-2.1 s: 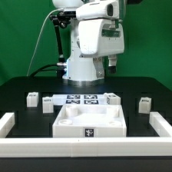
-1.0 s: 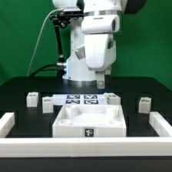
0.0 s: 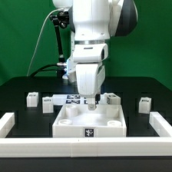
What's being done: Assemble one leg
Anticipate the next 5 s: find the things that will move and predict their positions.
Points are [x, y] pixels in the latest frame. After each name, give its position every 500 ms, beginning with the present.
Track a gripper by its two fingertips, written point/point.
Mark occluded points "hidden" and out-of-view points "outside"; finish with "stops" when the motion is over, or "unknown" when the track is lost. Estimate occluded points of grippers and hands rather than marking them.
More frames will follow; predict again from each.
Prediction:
white square tabletop: [90, 122] [90, 122] [90, 122] [86, 123] [86, 123] [91, 124] [99, 125] [116, 127] [123, 127] [126, 128] [126, 128]
gripper: [92, 109]/[96, 102] [93, 115]/[95, 107] [91, 115]/[93, 108] [92, 112]/[92, 111] [92, 112]/[92, 111] [97, 113]/[97, 112] [98, 113]/[98, 113] [109, 116]/[109, 115] [117, 116]/[117, 116] [119, 117]/[118, 115] [120, 120]/[117, 112]

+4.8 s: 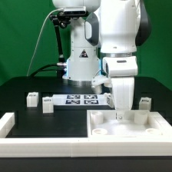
gripper: [120, 119]/[117, 113] [120, 121]/[117, 112] [121, 103]/[120, 98] [117, 102]/[125, 97] [123, 101]/[144, 97] [130, 99]/[154, 97] [131, 99]/[155, 98] [127, 97]/[150, 97] [127, 94]/[150, 95] [132, 98]/[154, 99] [134, 104]/[157, 104]

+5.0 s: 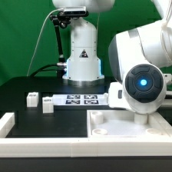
white table leg with tags: hidden hidden hidden hidden [141, 88] [144, 88] [152, 86] [154, 86] [153, 87] [153, 89] [155, 96]
gripper: [134, 104]/[157, 104] [136, 105]/[154, 106] [140, 105]/[150, 105] [135, 90]/[146, 90] [138, 88]/[148, 88] [139, 86]/[150, 85] [146, 81]/[158, 79] [151, 79]/[163, 77] [146, 80]/[158, 79] [146, 81]/[158, 80] [149, 90]/[161, 89]

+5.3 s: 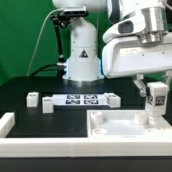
white table leg with tags: [156, 102] [157, 107] [155, 110] [154, 114] [156, 117] [156, 117] [156, 117] [156, 117] [156, 117] [155, 117] [153, 117]
gripper: [148, 95]/[161, 93] [149, 98]/[161, 97] [148, 103]/[161, 101] [144, 108]/[157, 106] [147, 111]/[160, 109] [140, 112]/[167, 108] [141, 108]/[170, 104] [140, 109]/[168, 103] [140, 111]/[168, 103] [141, 114]/[169, 106] [145, 113]/[164, 108]

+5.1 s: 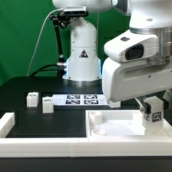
gripper: [146, 113]/[163, 108] [148, 112]/[163, 110] [147, 110]/[161, 112] [148, 107]/[155, 112] [145, 106]/[159, 116] [139, 108]/[170, 113] [136, 112]/[169, 109] [141, 112]/[163, 109] [146, 111]/[161, 111] [148, 109]/[160, 113] [154, 108]/[158, 114]

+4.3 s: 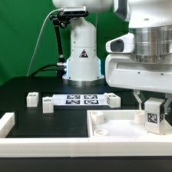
gripper: [147, 110]/[161, 112] [152, 108]/[159, 113] [155, 108]/[157, 114] [151, 106]/[163, 117] [142, 109]/[170, 116] [137, 114]/[170, 113] [145, 114]/[161, 114] [148, 113]/[160, 116] [150, 112]/[155, 117] [154, 111]/[153, 119] [148, 110]/[160, 121]

